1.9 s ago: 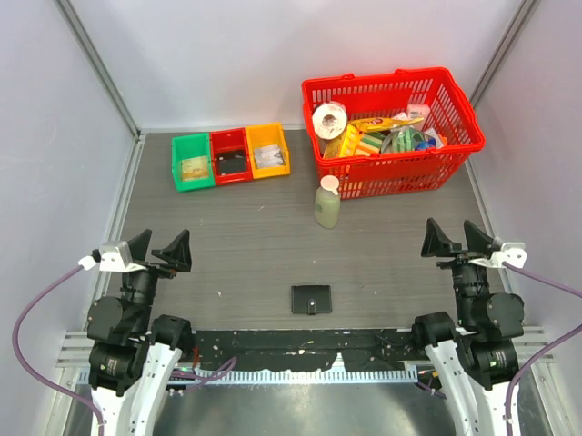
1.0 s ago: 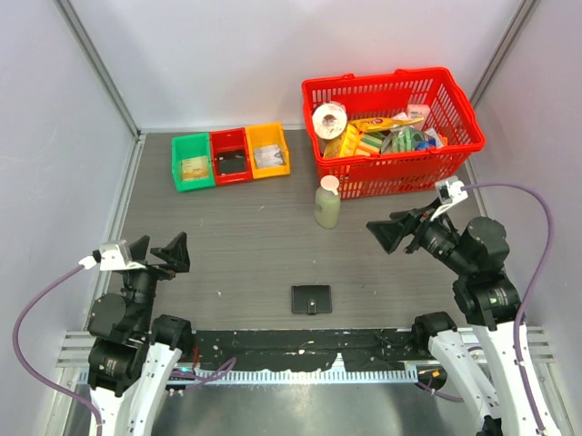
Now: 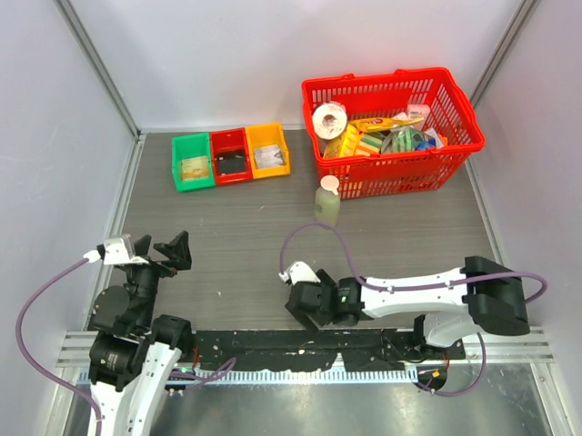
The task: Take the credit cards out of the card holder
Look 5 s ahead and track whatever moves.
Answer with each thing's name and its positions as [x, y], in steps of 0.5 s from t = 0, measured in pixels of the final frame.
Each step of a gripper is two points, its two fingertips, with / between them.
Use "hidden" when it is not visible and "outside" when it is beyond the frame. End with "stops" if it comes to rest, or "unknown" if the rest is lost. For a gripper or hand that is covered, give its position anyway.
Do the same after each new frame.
black card holder: [309, 301] [306, 281] [305, 272] [305, 272] [294, 271] [291, 271] [290, 271] [289, 271] [294, 277] [293, 284] [291, 285]
robot's left gripper: [151, 234]/[185, 230] [155, 233]/[189, 229] [196, 233]/[224, 228] [252, 262]/[274, 256] [266, 274]/[285, 266] [274, 273]/[287, 267] [276, 273]/[284, 270] [278, 272]/[279, 272] [271, 275]/[278, 274] [271, 274]/[303, 278] [278, 284]/[307, 297]
robot's right gripper: [309, 319]/[329, 298] [322, 296]/[346, 279] [325, 261]/[348, 256] [313, 270]/[325, 270] [291, 262]/[305, 260] [294, 267]/[306, 263] [289, 268]/[300, 264] [294, 265]/[296, 264] [316, 272]/[316, 272] [316, 278]/[316, 278] [316, 279]/[316, 279]

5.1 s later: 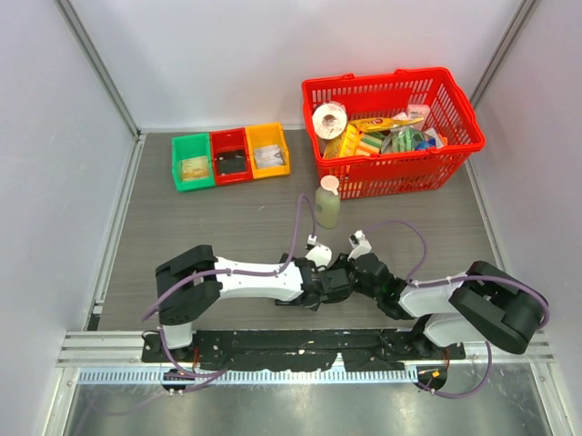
robot's left gripper: [276, 283]/[304, 295] [268, 275]/[293, 281] [260, 279]/[266, 280] [270, 281]/[271, 280] [277, 279]/[278, 279] [265, 281]/[274, 278] [272, 258]/[286, 255] [272, 286]/[273, 286] stops
robot's right gripper: [316, 278]/[316, 278] [319, 280]/[319, 280] [320, 279]/[320, 279] [314, 271]/[322, 271] [305, 260]/[314, 260] [304, 272]/[311, 272] [304, 272]/[310, 272] [306, 273]/[313, 273] [300, 270]/[306, 269] [295, 274]/[302, 274] [285, 271]/[291, 270]

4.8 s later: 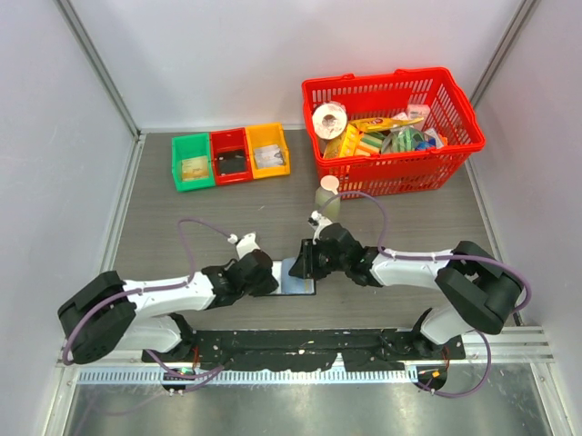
black card holder: [287, 277] [287, 277] [287, 277] [290, 276] [295, 274] [296, 273] [296, 273] [296, 273] [298, 272] [300, 272] [304, 271]
robot's left gripper: [276, 283]/[277, 282] [260, 280]/[267, 277] [255, 288]/[265, 285] [260, 287]/[266, 285] [268, 286]/[271, 285] [262, 287]/[270, 284] [252, 283]/[273, 275] [264, 282]/[278, 278] [271, 281]/[275, 280] stops
robot's right gripper: [290, 273]/[296, 272] [273, 272]/[284, 269] [291, 272]/[305, 269] [292, 273]/[305, 271] [279, 277]/[292, 274] [267, 278]/[281, 273] [294, 259]/[309, 256] [302, 269]/[317, 266] [301, 269]/[315, 266] [296, 270]/[307, 267] [283, 270]/[291, 268]

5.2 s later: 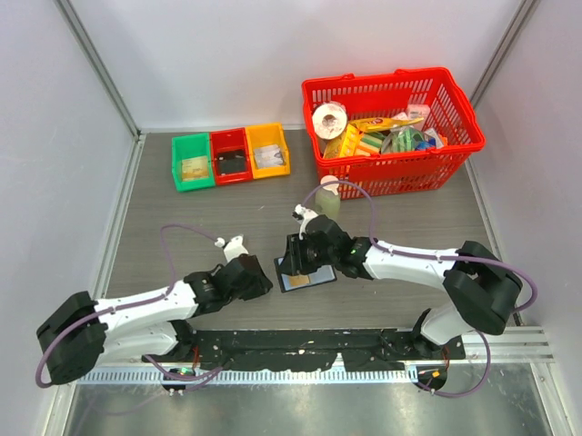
gold credit card: [296, 271] [296, 271] [298, 270] [300, 270] [303, 270] [305, 271] [305, 272] [305, 272] [305, 272] [305, 271] [313, 270]
robot's left gripper: [264, 285]/[271, 283] [284, 268]/[288, 267] [287, 272]/[287, 272] [288, 271]/[288, 271] [288, 271]/[288, 271] [284, 274]/[288, 273] [295, 273]/[297, 272] stops
robot's right gripper: [280, 270]/[288, 267] [301, 265]/[309, 265] [301, 271]/[308, 271] [305, 272]/[307, 272] [309, 272]/[309, 272] [312, 274]/[312, 274] [310, 275]/[310, 275] [310, 274]/[311, 274] [309, 273]/[311, 274] [312, 273]/[312, 273] [320, 272]/[320, 272]

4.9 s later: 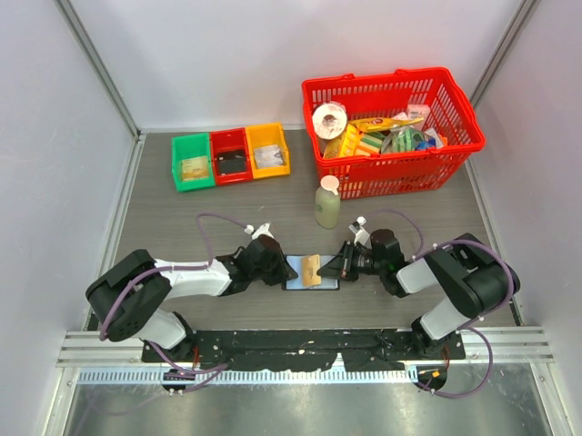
gold credit card: [311, 271] [325, 264] [323, 258] [319, 259] [318, 261] [304, 250] [226, 191] [182, 154] [194, 166] [195, 169] hidden
robot's left gripper: [296, 275]/[296, 275] [287, 276]/[290, 275] [278, 245]/[303, 247] [296, 237]/[312, 253] [309, 255]/[311, 262] [301, 252]/[301, 252] [213, 192]/[213, 192] [180, 152]/[181, 152] [199, 164]/[199, 164] [184, 170]/[202, 160] [222, 175]/[247, 170]
robot's right gripper: [319, 272]/[319, 272] [332, 267]/[332, 267] [332, 261]/[332, 261] [328, 260]/[328, 260] [327, 263]/[327, 263] [327, 262]/[330, 256] [330, 256]/[342, 244] [330, 256]/[343, 244] [330, 256]/[342, 244] [331, 256]/[345, 244] [332, 255]/[351, 249]

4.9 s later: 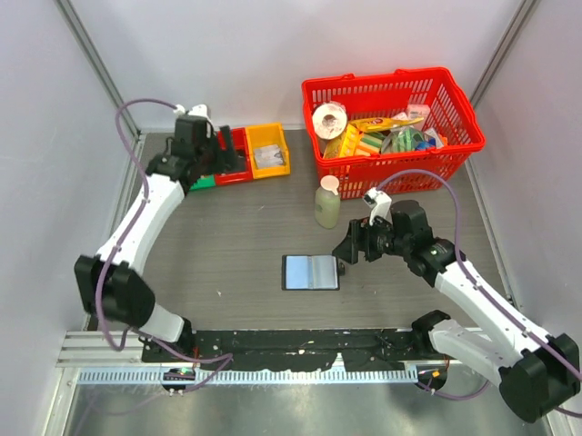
robot's left gripper: [212, 166]/[238, 159] [273, 248]/[290, 250] [290, 265]/[302, 266] [287, 276]/[296, 276] stops
robot's right gripper: [333, 253]/[351, 246] [320, 265]/[339, 258] [317, 264]/[333, 259] [316, 267]/[332, 262] [317, 269]/[332, 265] [320, 269]/[324, 268] [316, 267]/[326, 264] [318, 270]/[337, 267] [319, 269]/[331, 267] [316, 265]/[325, 264] [306, 267]/[313, 266]

